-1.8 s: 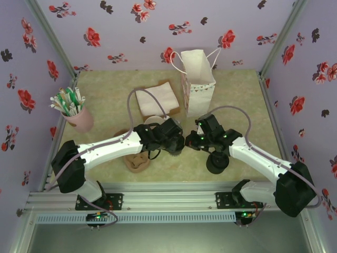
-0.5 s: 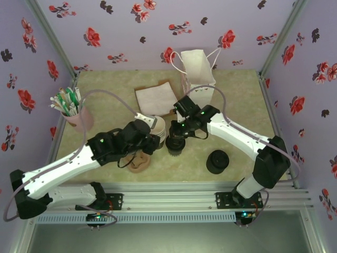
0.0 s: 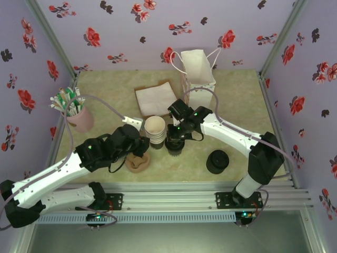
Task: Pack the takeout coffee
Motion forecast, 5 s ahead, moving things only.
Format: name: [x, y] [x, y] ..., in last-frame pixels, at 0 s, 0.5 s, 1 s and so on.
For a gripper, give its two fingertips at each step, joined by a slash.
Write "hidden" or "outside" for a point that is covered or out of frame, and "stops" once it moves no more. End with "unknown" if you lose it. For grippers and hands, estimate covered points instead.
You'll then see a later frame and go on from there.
white paper bag with handles: [198, 83] [198, 83] [198, 83] [198, 83] [198, 83] [198, 83] [198, 83] [198, 83] [198, 84] [200, 89] [202, 97]
robot's left gripper: [141, 137]/[147, 139] [141, 139]/[147, 140] [139, 138]/[148, 141] [118, 136]/[138, 137] [119, 140]/[137, 139] [121, 132]/[139, 130] [131, 96]/[150, 96] [134, 92]/[152, 92] [135, 96]/[153, 95] [135, 97]/[153, 96] [135, 106]/[152, 104]
robot's right gripper: [170, 140]/[172, 140] [171, 140]/[172, 140] [170, 135]/[176, 135] [178, 138]/[195, 136] [180, 142]/[200, 139] [178, 108]/[195, 106] [182, 80]/[193, 78] [186, 77]/[193, 76] [187, 79]/[189, 79] [194, 82]/[194, 82] [197, 97]/[197, 97]

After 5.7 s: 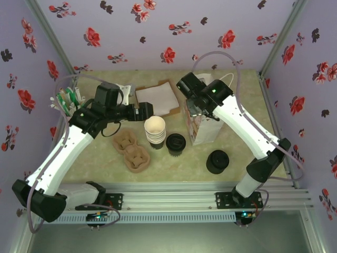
robot's left gripper: [135, 110]/[152, 109] [127, 111]/[144, 110] [114, 128]/[130, 126] [119, 137]/[135, 132] [119, 134]/[135, 128] [103, 126]/[116, 115] [95, 136]/[103, 122] [93, 144]/[101, 128] [96, 151]/[104, 134] stops
robot's right gripper: [200, 108]/[201, 107] [192, 105]/[207, 103] [196, 120]/[218, 118] [203, 120]/[224, 123] [183, 118]/[201, 118] [144, 125]/[161, 118] [125, 139]/[141, 129] [118, 142]/[132, 132] [122, 144]/[133, 136] [124, 147]/[134, 141] [126, 152]/[135, 146]

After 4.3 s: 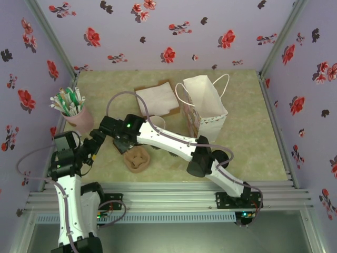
brown pulp cup carrier: [131, 150] [131, 150] [131, 150] [131, 150] [131, 150] [131, 150] [131, 148] [129, 145] [134, 137] [148, 125] [182, 108]
robot's left gripper: [96, 151]/[104, 135] [96, 151]/[104, 134] [96, 150]/[104, 134] [96, 150]/[104, 134] [96, 150]/[104, 134] [97, 150]/[105, 134] [97, 150]/[105, 134] [93, 146]/[102, 130] [79, 130]/[92, 116] [91, 114]/[102, 102] [134, 107]/[148, 101]
robot's right gripper: [124, 147]/[133, 140] [126, 150]/[135, 144] [126, 152]/[135, 146] [127, 152]/[135, 147] [128, 151]/[134, 147] [128, 151]/[134, 147] [128, 150]/[134, 146] [126, 147]/[132, 143] [125, 138]/[132, 133] [143, 128]/[151, 124] [179, 111]/[188, 108]

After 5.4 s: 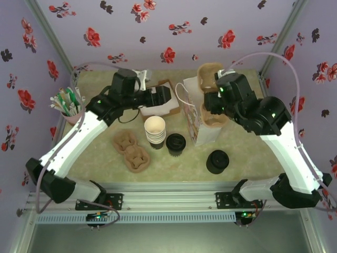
brown pulp cup carrier: [213, 95] [207, 84] [205, 81] [208, 83] [208, 85] [208, 90] [208, 95] [207, 97] [207, 97] [207, 98] [207, 100]
robot's left gripper: [156, 96]/[170, 93] [165, 93]/[175, 91] [166, 94]/[176, 92] stops
robot's right gripper: [208, 97]/[218, 96] [202, 84]/[211, 83] [201, 83]/[208, 83] [203, 85]/[210, 85] [203, 86]/[210, 87] [202, 93]/[209, 93] [204, 94]/[211, 94] [201, 98]/[208, 98] [203, 97]/[210, 97] [202, 100]/[209, 99] [200, 101]/[207, 101]

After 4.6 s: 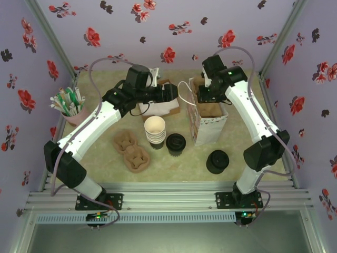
brown pulp cup carrier: [207, 99] [207, 100] [207, 101] [207, 103] [208, 102] [209, 101] [209, 102] [209, 103] [209, 104] [208, 106] [208, 108]
robot's left gripper: [167, 94]/[178, 92] [167, 93]/[179, 91] [169, 91]/[180, 89] [171, 77]/[183, 76] [176, 82]/[186, 82] [178, 76]/[189, 81] [182, 81]/[192, 87] [180, 81]/[190, 86] [180, 80]/[190, 84] [181, 81]/[191, 84] [174, 70]/[186, 73]
robot's right gripper: [201, 100]/[208, 100] [200, 101]/[207, 100] [201, 104]/[208, 103] [201, 108]/[207, 107] [202, 104]/[209, 103] [203, 103]/[210, 103] [203, 104]/[210, 103] [203, 106]/[210, 105] [203, 108]/[210, 107] [203, 110]/[209, 109] [203, 111]/[210, 110]

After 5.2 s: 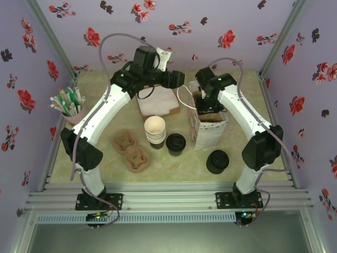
white paper bag with handles: [207, 115] [207, 115] [207, 115] [207, 115] [206, 115] [205, 114] [204, 114] [205, 114] [204, 113] [200, 113] [200, 113]
brown pulp cup carrier: [207, 109] hidden hidden hidden hidden hidden hidden hidden hidden hidden [199, 119]
robot's left gripper: [172, 74]/[183, 77] [168, 83]/[180, 86] [172, 91]/[183, 94] [174, 91]/[184, 94] [173, 96]/[184, 98] [173, 96]/[183, 97] [173, 96]/[183, 97] [173, 95]/[183, 97] [173, 95]/[183, 97] [172, 95]/[183, 97] [170, 92]/[181, 94]
robot's right gripper: [203, 113]/[209, 112] [202, 118]/[208, 117] [201, 122]/[207, 122] [200, 126]/[206, 125] [197, 126]/[203, 125] [197, 130]/[203, 129] [196, 130]/[203, 129] [194, 130]/[205, 129] [193, 130]/[207, 129] [188, 122]/[203, 121] [188, 117]/[206, 114]

